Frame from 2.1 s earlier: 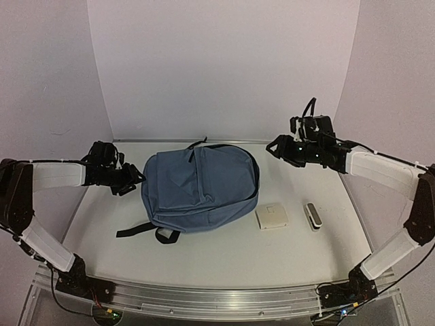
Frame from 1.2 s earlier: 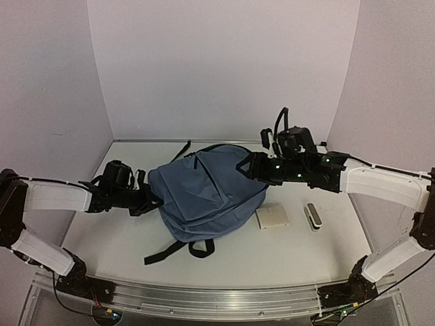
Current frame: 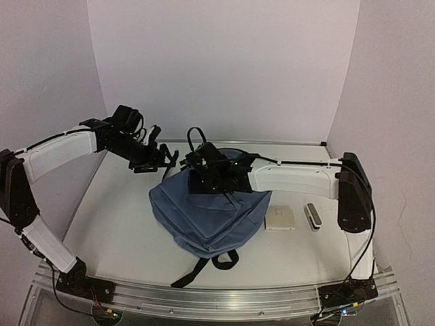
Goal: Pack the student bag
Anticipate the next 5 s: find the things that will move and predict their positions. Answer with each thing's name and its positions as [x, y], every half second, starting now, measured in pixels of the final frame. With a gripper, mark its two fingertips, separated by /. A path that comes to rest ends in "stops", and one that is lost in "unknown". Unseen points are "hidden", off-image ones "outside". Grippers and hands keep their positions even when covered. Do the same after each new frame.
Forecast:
robot's left gripper: [157, 169]/[175, 164] [165, 166]/[180, 165] [173, 178]/[184, 176] [177, 181]/[184, 179] [180, 181]/[180, 181] [179, 181]/[179, 181] [179, 182]/[179, 182] [178, 182]/[178, 182] [178, 182]/[178, 181] [178, 180]/[178, 180] [171, 175]/[179, 173]
robot's right gripper: [190, 184]/[202, 184] [196, 179]/[207, 179] [194, 178]/[202, 178] [199, 178]/[199, 178] [202, 180]/[202, 180] [210, 182]/[210, 182] [217, 190]/[217, 190] [234, 209]/[234, 209] [241, 221]/[241, 221] [236, 217]/[240, 217] [200, 189]/[214, 188]

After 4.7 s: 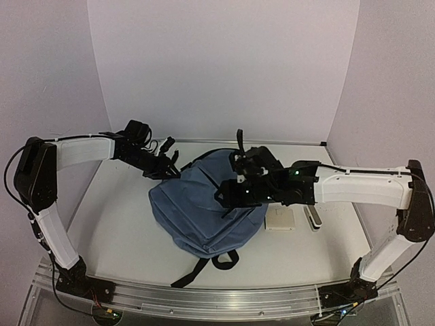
blue backpack: [212, 204] [212, 204] [212, 204] [212, 204] [211, 204] [205, 210] [205, 211] [206, 213] [208, 215] stops
robot's left gripper: [176, 177]/[180, 176] [163, 167]/[173, 164] [161, 166]/[171, 162] [161, 166]/[171, 162] [161, 166]/[171, 162] [145, 175]/[155, 165] [137, 215]/[144, 205] [148, 213]/[149, 212] [155, 194]/[155, 194] [139, 182]/[152, 172] [141, 169]/[161, 161]
robot's right gripper: [216, 197]/[228, 197] [204, 197]/[216, 196] [214, 186]/[225, 185] [213, 191]/[219, 190] [207, 192]/[207, 192] [198, 188]/[198, 188] [197, 189]/[197, 189] [199, 189]/[199, 189] [197, 191]/[197, 191] [199, 174]/[213, 178] [223, 174]/[243, 176]

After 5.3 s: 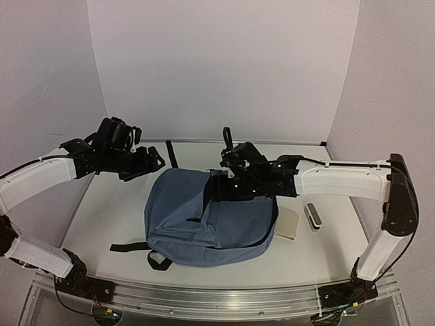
blue backpack: [209, 217] [209, 217] [209, 217] [209, 217] [209, 218] [209, 218] [209, 218] [206, 217] [200, 217] [199, 215] [197, 215]
robot's left gripper: [144, 171]/[164, 164] [146, 175]/[166, 169] [150, 175]/[172, 170] [167, 178]/[191, 176] [186, 190]/[215, 193] [183, 191]/[204, 196] [184, 191]/[185, 192] [177, 185]/[177, 185] [182, 178]/[182, 178] [180, 176]/[181, 176] [177, 174]/[178, 174]
robot's right gripper: [208, 191]/[228, 192] [208, 195]/[225, 195] [212, 195]/[224, 195] [218, 202]/[219, 202] [223, 204]/[223, 204] [223, 203]/[223, 203] [225, 204]/[225, 204] [225, 202]/[225, 202] [242, 164]/[257, 172] [286, 203]/[299, 211] [289, 221]/[298, 227]

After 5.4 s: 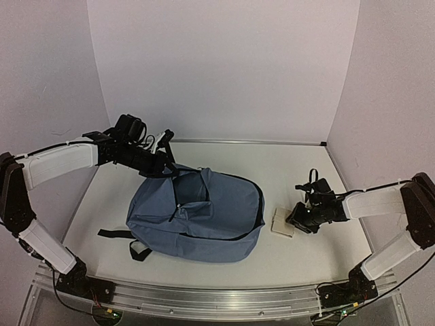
beige wallet: [283, 222] [282, 219] [286, 206] [269, 186] [223, 180] [196, 194] [194, 194] [189, 194] [183, 195] hidden hidden
robot's right gripper: [287, 220]/[294, 225] [289, 218]/[289, 219] [295, 208]/[295, 208] [292, 176]/[292, 176] [235, 175]/[235, 175] [207, 188]/[207, 188] [209, 189]/[209, 189] [195, 185]/[195, 185] [182, 183]/[191, 192] [186, 188]/[192, 193] [178, 194]/[178, 194]

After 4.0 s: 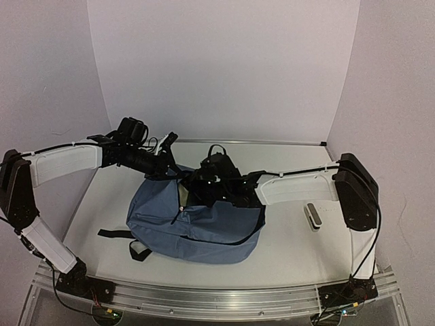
white and gray stapler: [313, 217] [313, 217] [313, 217] [313, 217] [313, 217] [313, 217] [313, 217] [312, 217] [311, 216] [307, 210] [288, 176]
robot's right gripper: [182, 183]/[191, 192] [186, 188]/[192, 193] [178, 194]/[178, 194] [178, 191]/[185, 196] [215, 154]/[230, 167] [279, 176]/[300, 187] [306, 198]/[326, 210] [305, 216]/[320, 223] [303, 220]/[313, 224] [303, 220]/[309, 223] [285, 182]/[291, 185]

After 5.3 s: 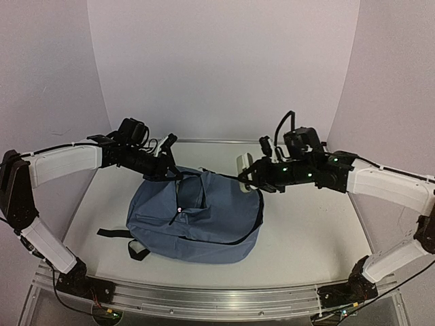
white and gray stapler: [245, 173] [200, 192] [186, 193] [183, 194] [182, 195] [181, 194] hidden [178, 195] hidden hidden hidden
robot's left gripper: [182, 178]/[182, 178] [182, 178]/[182, 178] [182, 178]/[182, 178] [182, 177]/[182, 177] [182, 177]/[182, 177] [182, 178]/[182, 178] [181, 177]/[181, 177] [180, 177]/[180, 177] [193, 194]/[193, 194] [190, 190]/[205, 188] [139, 194]/[157, 183]
robot's right gripper: [240, 179]/[245, 182] [186, 211]/[192, 212] [181, 200]/[187, 203] [180, 194]/[191, 198] [186, 193]/[196, 196] [181, 202]/[186, 204] [173, 199]/[176, 200] [189, 189]/[200, 195] [246, 177]/[261, 185] [255, 194]/[272, 199] [261, 205]/[261, 205]

